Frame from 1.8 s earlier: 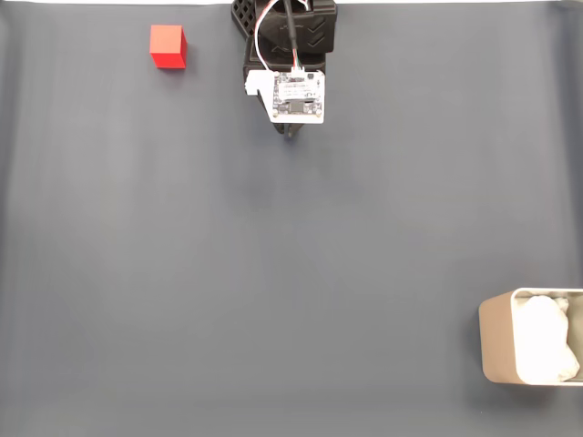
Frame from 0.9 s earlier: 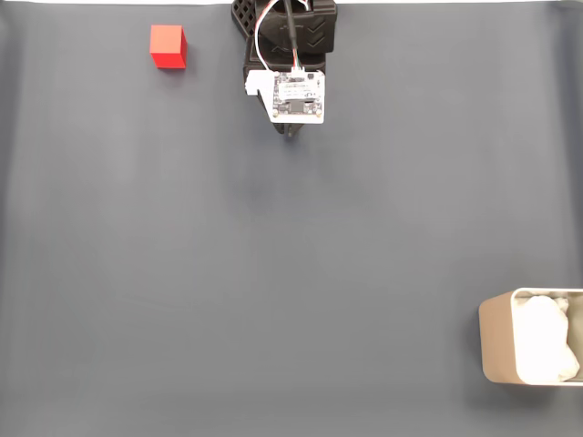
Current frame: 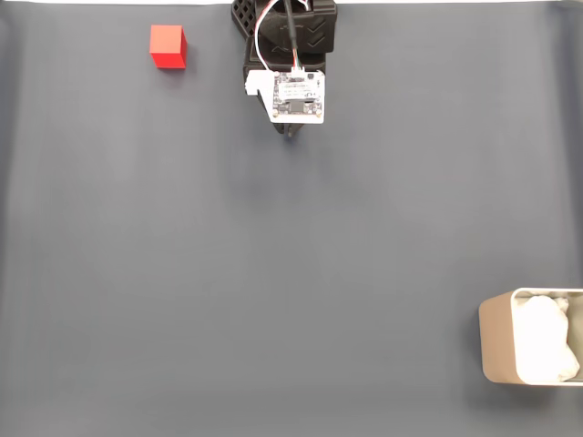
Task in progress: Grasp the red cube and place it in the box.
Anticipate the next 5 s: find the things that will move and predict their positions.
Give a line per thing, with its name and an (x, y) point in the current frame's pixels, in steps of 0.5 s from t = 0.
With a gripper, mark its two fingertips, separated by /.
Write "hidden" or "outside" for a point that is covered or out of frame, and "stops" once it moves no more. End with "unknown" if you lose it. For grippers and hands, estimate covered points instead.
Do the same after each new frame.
black robot gripper: (282, 133)/(291, 137) (282, 133)/(291, 137) (283, 156)/(293, 158) (284, 155)/(295, 158) (278, 153)/(289, 157) (241, 147)/(252, 152) (204, 140)/(214, 146) (156, 123)/(165, 130) (100, 87)/(105, 95) (74, 45)/(77, 55) (69, 14)/(70, 24)

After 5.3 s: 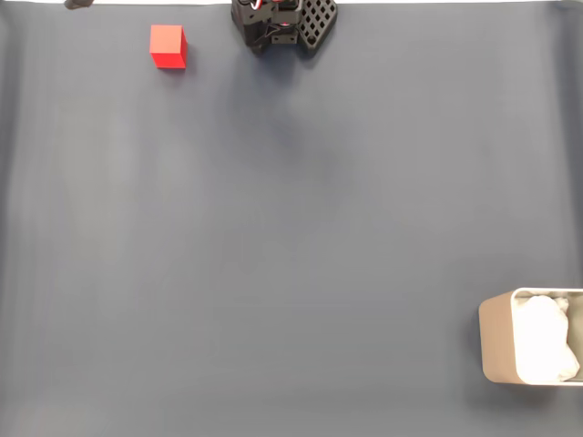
black robot gripper: (69, 0)/(69, 8) (95, 0)/(94, 5) (121, 0)/(118, 2) (145, 0)/(140, 3) (157, 0)/(152, 28) (165, 2)/(162, 54) (169, 11)/(169, 70) (172, 22)/(173, 81) (175, 32)/(177, 89) (175, 36)/(175, 85) (173, 38)/(171, 78)

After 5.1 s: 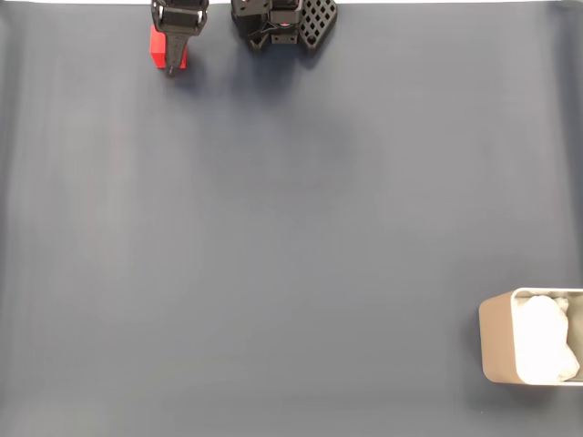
red cube: (169, 46) (167, 42) (161, 42) (138, 50) (144, 102) (150, 154) (219, 200) (331, 236) (433, 246) (512, 260) (543, 291)
black robot gripper: (173, 38)/(170, 76) (172, 37)/(169, 64) (166, 37)/(163, 64) (142, 46)/(141, 75) (139, 99)/(156, 125) (136, 153)/(171, 174) (199, 202)/(245, 214) (306, 243)/(358, 239) (407, 259)/(458, 236) (486, 276)/(535, 244) (518, 307)/(564, 275)

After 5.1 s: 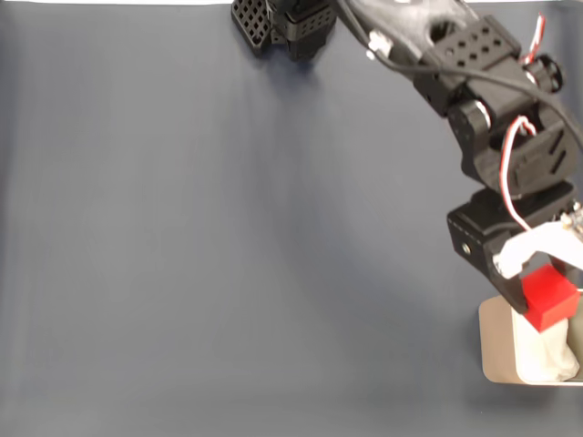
red cube: (549, 298) (562, 310) (571, 322) (568, 325) (549, 332) (535, 332) (528, 330) stops
black robot gripper: (524, 313)/(570, 281) (538, 326)/(577, 294) (548, 339)/(581, 306) (544, 342)/(581, 308) (551, 343)/(581, 304) (556, 346)/(581, 301) (559, 348)/(581, 300) (556, 349)/(581, 308) (453, 384)/(474, 372) (301, 294)/(314, 295) (280, 192)/(291, 194)

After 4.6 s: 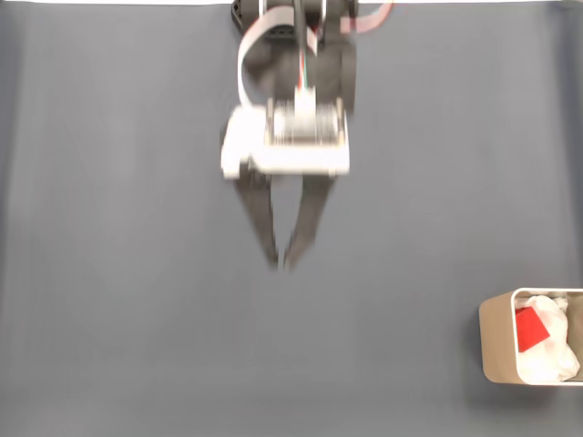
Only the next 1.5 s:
black robot gripper: (275, 267)/(288, 269) (281, 174)/(291, 175) (282, 145)/(291, 148) (283, 135)/(291, 139)

